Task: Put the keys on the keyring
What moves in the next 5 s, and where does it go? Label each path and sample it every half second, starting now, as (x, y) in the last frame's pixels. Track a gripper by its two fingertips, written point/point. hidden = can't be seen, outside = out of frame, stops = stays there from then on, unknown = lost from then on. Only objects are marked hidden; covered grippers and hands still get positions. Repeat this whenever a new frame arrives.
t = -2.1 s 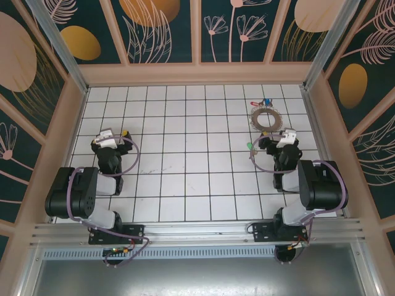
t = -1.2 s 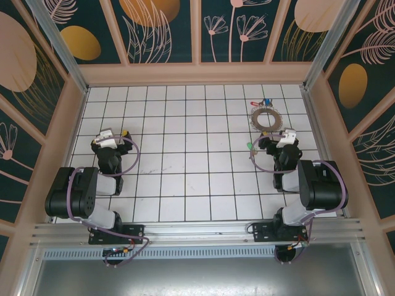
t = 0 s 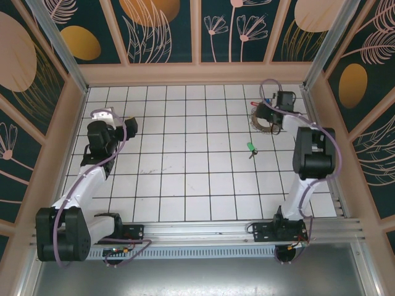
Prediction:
large metal keyring with tagged keys: (266, 117) (265, 118) (237, 128) (198, 143) (193, 144) (193, 144) (192, 144) stops
robot's left gripper: (109, 122)/(130, 119) (107, 124)/(129, 120) (107, 125)/(128, 120) (106, 125)/(127, 120) (107, 124)/(128, 119) (109, 124)/(130, 119) (109, 124)/(130, 119) (110, 124)/(131, 120) (118, 124)/(136, 121) (116, 126)/(136, 123) (120, 130)/(140, 126)
robot's right gripper: (260, 111)/(274, 116) (243, 115)/(255, 118) (216, 124)/(228, 125) (176, 151)/(188, 147) (199, 144)/(206, 141) (204, 152)/(208, 151) (204, 157)/(207, 157) (203, 159)/(204, 158) (195, 157)/(196, 157) (182, 146)/(188, 144) (184, 156)/(189, 154)

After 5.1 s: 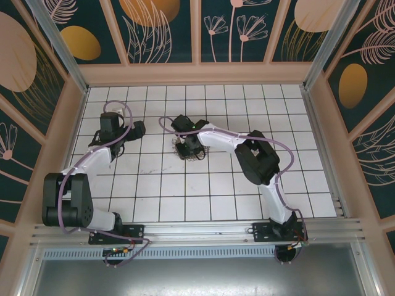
large metal keyring with tagged keys: (189, 144) (189, 144) (190, 144) (192, 141) (194, 149) (197, 156) (199, 163) stops
robot's left gripper: (120, 130)/(140, 126) (121, 131)/(140, 127) (121, 131)/(141, 126) (136, 119)/(153, 121) (160, 117)/(168, 134) (185, 137)/(186, 150) (189, 139)/(190, 148) (193, 142)/(194, 149) (194, 144)/(194, 144) (194, 144)/(194, 145) (192, 148)/(192, 148)
robot's right gripper: (184, 156)/(189, 154) (185, 155)/(188, 154) (187, 157)/(187, 156) (190, 151)/(190, 151) (199, 143)/(199, 143) (198, 146)/(198, 146) (194, 144)/(194, 144) (193, 143)/(193, 142) (192, 142)/(192, 142) (198, 145)/(198, 137) (200, 153)/(200, 145)

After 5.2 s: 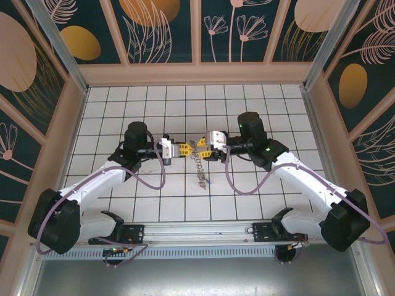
large metal keyring with tagged keys: (198, 163) (196, 158) (192, 158) (193, 159) (193, 160) (193, 159) (198, 158) (190, 155) (192, 161) (193, 158) (194, 155)
robot's right gripper: (198, 154)/(198, 147) (197, 153)/(197, 145) (195, 153)/(195, 149) (195, 150)/(195, 149) (195, 149)/(195, 149) (196, 149)/(196, 148) (201, 155)/(202, 148) (211, 148)/(213, 140) (196, 152)/(197, 145) (194, 149)/(194, 147) (195, 148)/(195, 148)

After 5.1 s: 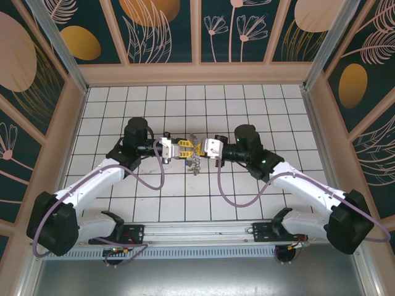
large metal keyring with tagged keys: (194, 155) (194, 157) (193, 159) (194, 160) (197, 160) (198, 161) (198, 160) (196, 157) (194, 155) (192, 150) (188, 145)
robot's left gripper: (193, 147)/(193, 152) (193, 147)/(193, 153) (194, 147)/(194, 150) (194, 146)/(194, 148) (195, 144)/(195, 145) (196, 143)/(196, 143) (197, 143)/(197, 144) (199, 143)/(199, 143) stops
robot's right gripper: (196, 149)/(196, 149) (197, 149)/(197, 149) (196, 150)/(196, 150) (196, 148)/(196, 148) (201, 147)/(202, 144) (201, 147)/(202, 140) (200, 147)/(201, 141) (199, 148)/(200, 142) (201, 146)/(201, 144) (202, 146)/(202, 144) (214, 137)/(217, 130)

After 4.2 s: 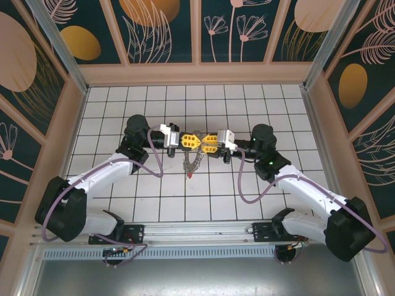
large metal keyring with tagged keys: (194, 154) (190, 148) (187, 142) (183, 137) (178, 133) (159, 117) (162, 121) (160, 125) (161, 128) (164, 134) (173, 140)
key with green tag: hidden hidden hidden (252, 150) (253, 152) (233, 159) (225, 162) (225, 162) (215, 168) (198, 181) (194, 184)
robot's left gripper: (200, 143)/(200, 144) (201, 145)/(201, 146) (197, 142)/(197, 142) (180, 121)/(180, 121) (172, 114)/(172, 115) (154, 102)/(155, 102) (154, 106)/(154, 106) (154, 109)/(154, 110) (154, 110)/(154, 111) (154, 117)/(155, 118) (168, 129)/(168, 130)
robot's right gripper: (201, 147)/(202, 142) (203, 147)/(205, 140) (229, 123)/(239, 117) (253, 142)/(261, 144) (249, 146)/(255, 147) (225, 156)/(232, 156) (201, 157)/(208, 156) (218, 154)/(228, 154) (213, 161)/(222, 161) (189, 178)/(195, 177) (201, 148)/(203, 138)

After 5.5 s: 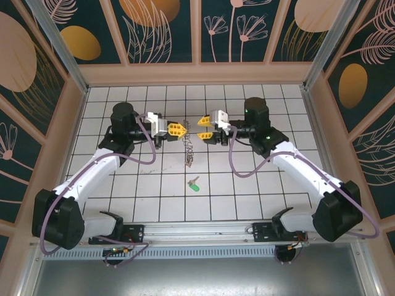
large metal keyring with tagged keys: (188, 144) (188, 146) (191, 146) (194, 149) (194, 149) (194, 151) (196, 150) (194, 155) (192, 155) (195, 148) (196, 151)
robot's left gripper: (185, 131)/(185, 132) (190, 132)/(190, 132) (191, 133)/(191, 134) (191, 136)/(191, 136) (192, 137)/(192, 137) (192, 135)/(192, 138) (188, 135)/(188, 145) (190, 138)/(190, 145) (191, 142)/(191, 142) (194, 135)/(194, 135) (195, 136)/(195, 137)
robot's right gripper: (197, 135)/(198, 125) (191, 139)/(191, 133) (193, 138)/(193, 134) (194, 139)/(194, 135) (193, 139)/(193, 136) (194, 137)/(194, 137) (196, 140)/(196, 139) (194, 141)/(194, 141) (193, 142)/(193, 142) (202, 145)/(203, 137) (200, 144)/(200, 137)

